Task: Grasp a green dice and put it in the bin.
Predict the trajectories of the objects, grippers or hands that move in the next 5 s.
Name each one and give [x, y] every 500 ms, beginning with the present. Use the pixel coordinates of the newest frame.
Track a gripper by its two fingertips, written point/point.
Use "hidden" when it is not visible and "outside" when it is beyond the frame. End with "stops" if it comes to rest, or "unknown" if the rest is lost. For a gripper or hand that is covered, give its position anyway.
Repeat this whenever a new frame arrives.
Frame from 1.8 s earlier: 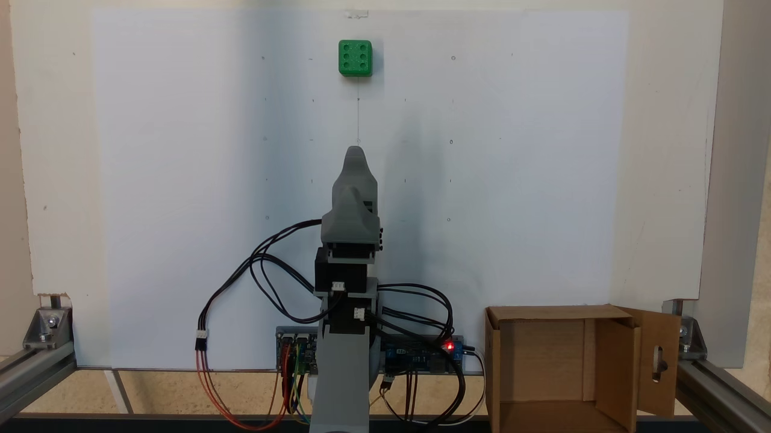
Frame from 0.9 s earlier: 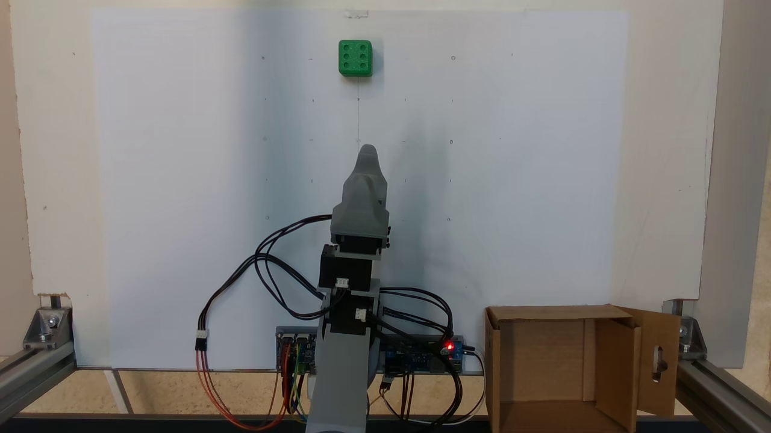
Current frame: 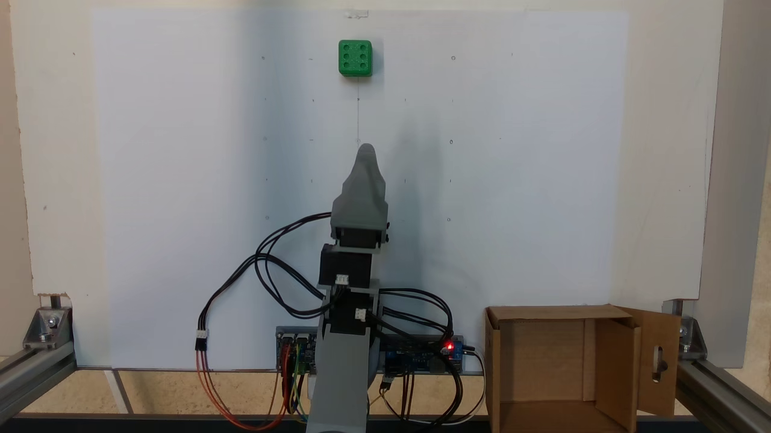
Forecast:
gray robot gripper: [364, 160]/[366, 147] [368, 125]/[368, 142] [361, 138]/[360, 173] [358, 106]/[356, 164] [356, 54]/[355, 126] [352, 29]/[353, 102] [354, 23]/[354, 95] [355, 18]/[355, 88] [357, 15]/[355, 81] [357, 23]/[356, 78] [357, 32]/[356, 75]

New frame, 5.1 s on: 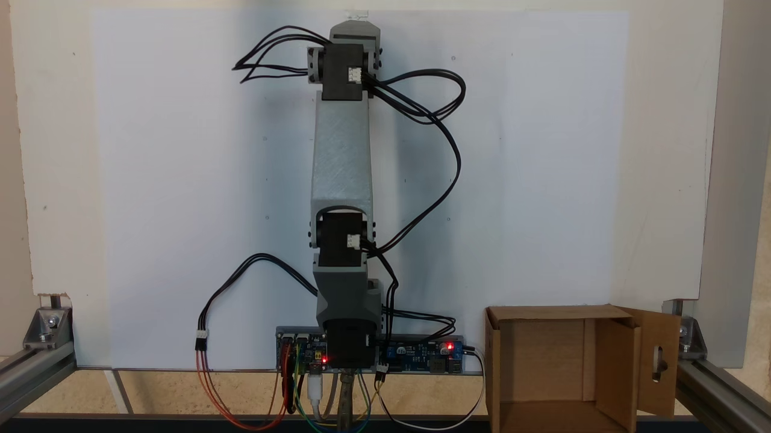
green dice: hidden hidden hidden hidden [548, 291] [559, 364] [568, 352] [576, 343] stops
gray robot gripper: [357, 34]/[357, 75] [352, 53]/[352, 95] [353, 74]/[352, 116] [447, 147]/[430, 181] [570, 285]/[532, 302] [579, 340]/[536, 356] [588, 275]/[534, 306] [555, 206]/[502, 250] [351, 121]/[351, 162] [354, 128]/[354, 156] [357, 134]/[357, 149]

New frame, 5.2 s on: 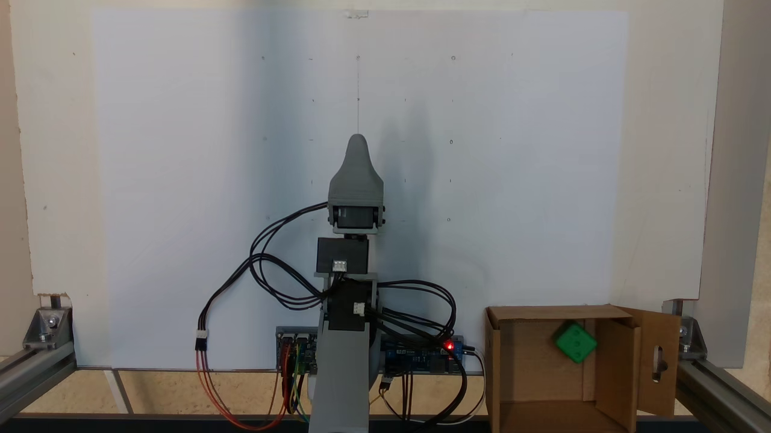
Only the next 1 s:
gray robot gripper: [358, 136]/[358, 147] [355, 174]/[355, 148] [354, 183]/[354, 148]

